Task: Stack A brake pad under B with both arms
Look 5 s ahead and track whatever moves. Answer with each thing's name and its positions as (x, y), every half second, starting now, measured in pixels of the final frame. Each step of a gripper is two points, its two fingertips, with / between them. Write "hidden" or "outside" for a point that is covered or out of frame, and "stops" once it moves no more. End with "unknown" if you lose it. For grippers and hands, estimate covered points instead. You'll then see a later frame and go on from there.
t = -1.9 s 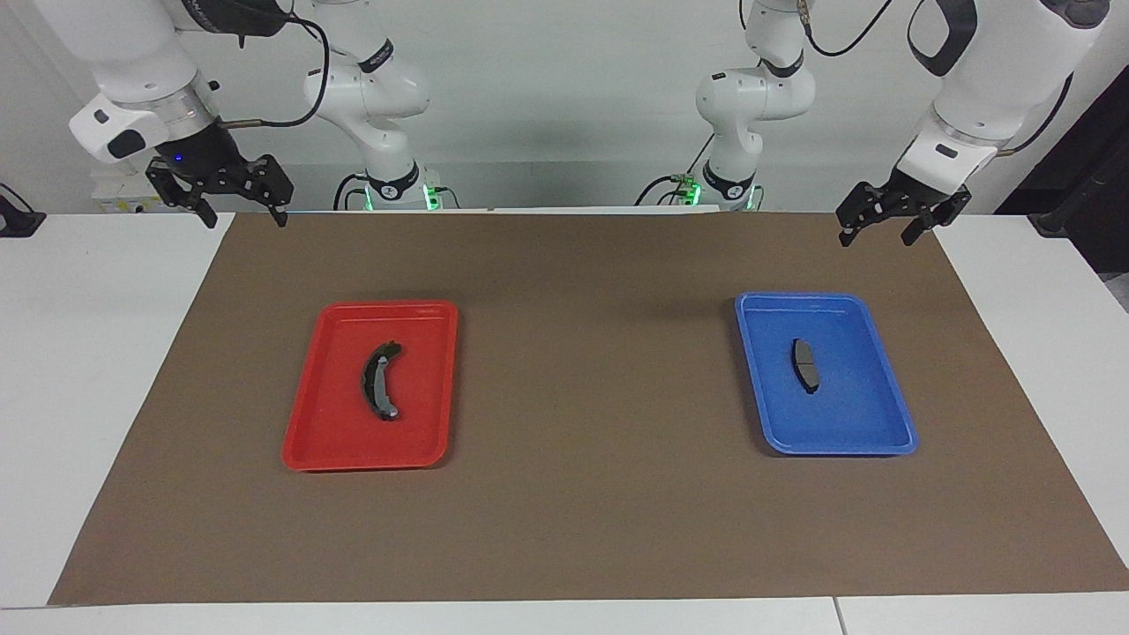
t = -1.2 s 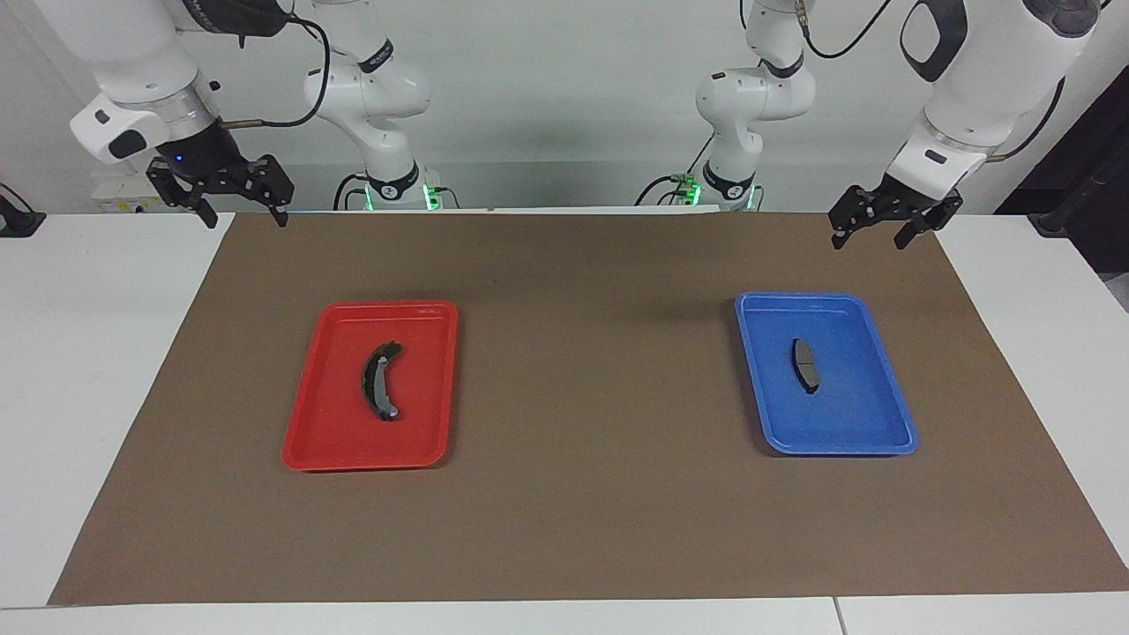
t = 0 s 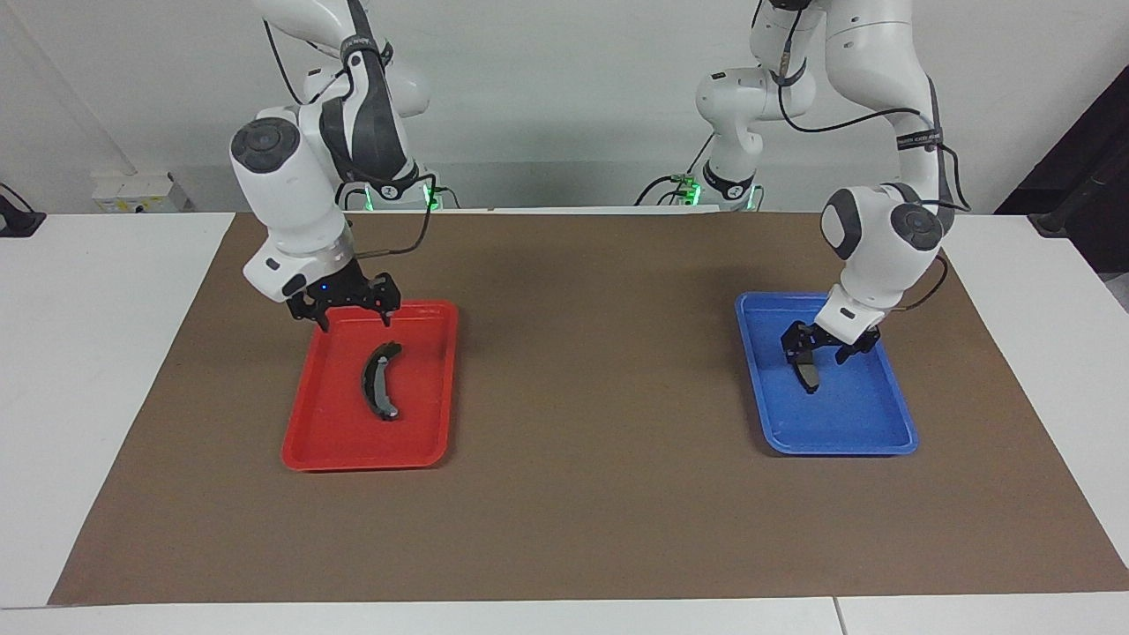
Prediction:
small dark brake pad: (804, 365) (805, 365) (808, 365) (832, 361) (764, 357) (665, 353) (590, 356) (557, 359) (539, 357) stops
robot's left gripper: (792, 362)/(838, 362) (787, 369)/(824, 369) (795, 366)/(815, 366) (824, 358)/(845, 358) (766, 351)/(789, 350) (648, 349)/(671, 347) (569, 357)/(590, 356) (542, 360)/(563, 359) (526, 355)/(546, 354) (525, 357)/(544, 357) (532, 364)/(578, 359)
robot's right gripper: (330, 331)/(386, 326) (349, 363)/(399, 358) (359, 376)/(402, 372) (361, 377)/(396, 374) (361, 378)/(391, 375) (362, 378)/(392, 375) (366, 378)/(386, 376) (361, 379)/(382, 377) (347, 372)/(370, 370) stops

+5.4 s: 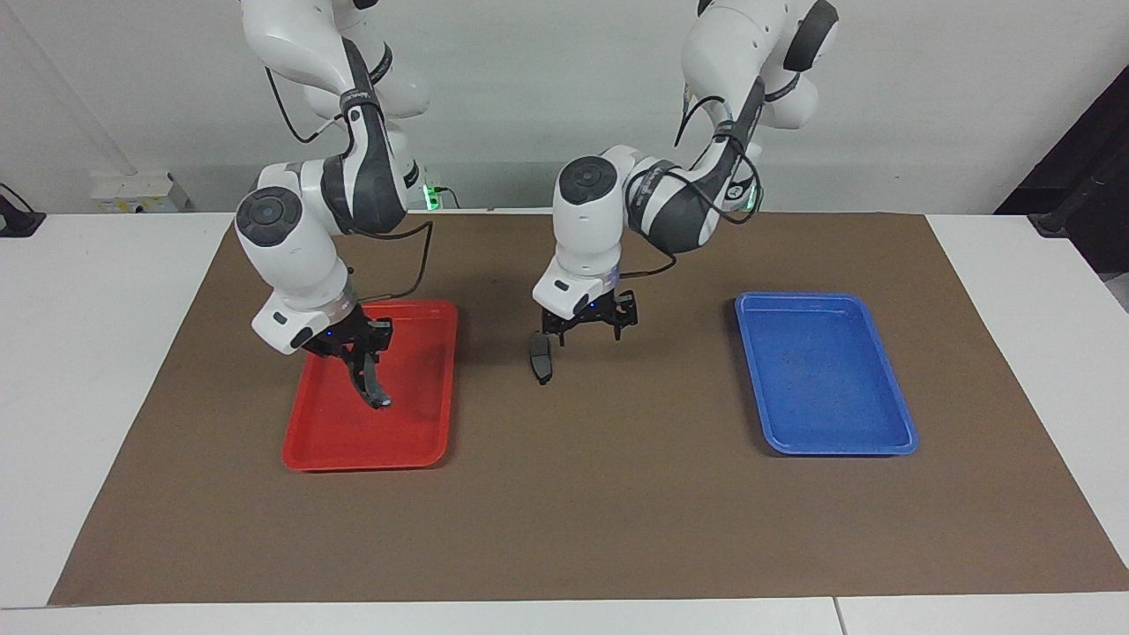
long curved brake pad: (367, 370) (452, 354) (522, 351) (541, 358) stops
robot's left gripper: (564, 344)/(615, 338) (697, 315)/(755, 311) (836, 277)/(898, 274) (846, 276)/(906, 272) (842, 272)/(902, 268) (840, 273)/(900, 270) (841, 264)/(902, 261) (844, 260)/(904, 256) (843, 259)/(903, 256) (840, 258)/(901, 255) (830, 255)/(891, 253)
robot's right gripper: (352, 361)/(376, 359) (443, 341)/(466, 340) (509, 345)/(531, 343) (525, 354)/(545, 353) (520, 353)/(540, 351) (518, 353)/(538, 351) (512, 351)/(545, 348) (467, 335)/(520, 334) (311, 270)/(372, 270) (227, 219)/(291, 217) (217, 219)/(281, 217)

